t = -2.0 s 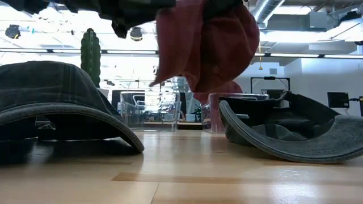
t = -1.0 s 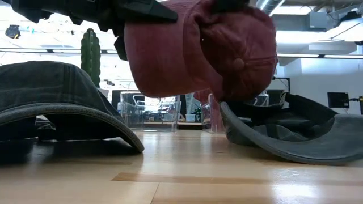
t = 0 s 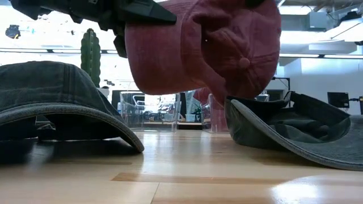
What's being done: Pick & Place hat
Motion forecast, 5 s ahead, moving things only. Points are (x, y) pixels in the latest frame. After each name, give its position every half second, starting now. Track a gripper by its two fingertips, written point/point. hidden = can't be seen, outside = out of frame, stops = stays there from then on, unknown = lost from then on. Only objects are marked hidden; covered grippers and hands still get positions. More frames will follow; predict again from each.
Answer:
red baseball cap: (203, 43) (216, 25) (218, 7) (207, 3) hidden hidden (192, 7) (210, 5) hidden hidden hidden
robot's left gripper: (172, 22)/(172, 21) (175, 6)/(175, 4) outside outside outside outside outside outside outside outside outside
robot's right gripper: (246, 6)/(246, 6) outside outside outside outside (244, 11)/(247, 14) (264, 18)/(267, 18) (245, 21)/(249, 21) outside outside outside

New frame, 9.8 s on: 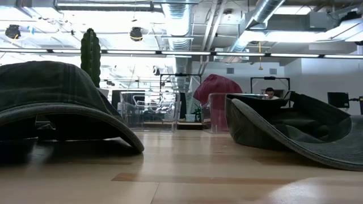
red baseball cap: hidden hidden hidden hidden hidden (199, 4) (216, 14) (229, 29) (228, 59) (228, 75) (228, 83)
robot's left gripper: outside outside outside outside outside outside outside (177, 18)/(179, 5) (176, 21)/(179, 8) stops
robot's right gripper: outside outside outside outside outside outside outside outside (229, 30)/(229, 30) (234, 56)/(233, 56) (227, 57)/(227, 57)

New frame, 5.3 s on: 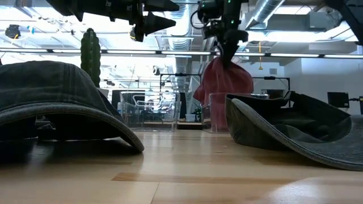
robot's left gripper: (176, 22)/(179, 9) (176, 22)/(179, 9) (176, 22)/(179, 8) (176, 23)/(179, 9) (175, 26)/(177, 11) (172, 23)/(172, 5) (178, 45)/(178, 25) (194, 43)/(196, 16) (194, 42)/(198, 17) (191, 36)/(194, 8) (186, 50)/(186, 22)
robot's right gripper: (224, 67)/(224, 67) (223, 70)/(223, 70) (225, 71)/(223, 70) (235, 63)/(232, 63) (230, 25)/(231, 31) (244, 2)/(242, 12) (271, 28)/(272, 36) (270, 8)/(263, 27) outside outside outside/(305, 12)

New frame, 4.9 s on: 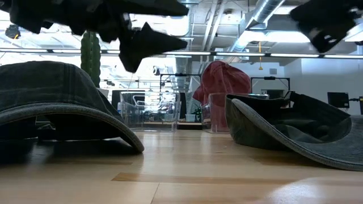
dark gray baseball cap: (298, 130) (298, 130) (298, 130) (298, 130) (298, 130) (298, 130) (299, 131) (265, 81) (233, 11) (219, 24) (213, 31)
robot's left gripper: (186, 43)/(186, 13) (186, 56)/(186, 31) (181, 43)/(174, 16) (153, 24)/outside (141, 36)/(126, 10) (142, 35)/(127, 8) (142, 35)/(127, 9) (142, 35)/(127, 9) (141, 20)/outside outside outside
robot's right gripper: outside/(292, 16) outside/(338, 8) outside/(350, 77) outside outside outside (357, 144)/(362, 149) (298, 80)/(298, 81) outside (247, 20)/(247, 20) (240, 28)/(240, 28)

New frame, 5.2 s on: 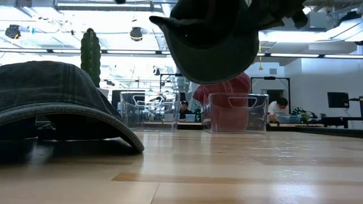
dark gray baseball cap: (210, 34) (206, 29) (206, 26) (205, 22) (196, 17) (200, 11) (203, 9) (206, 8) (208, 8) (203, 12) (198, 16)
robot's right gripper: (236, 33)/(236, 33) (233, 29)/(233, 29) (235, 24)/(235, 24) (234, 22)/(234, 22) (225, 15)/(225, 15) outside outside outside outside outside (225, 8)/(225, 8)

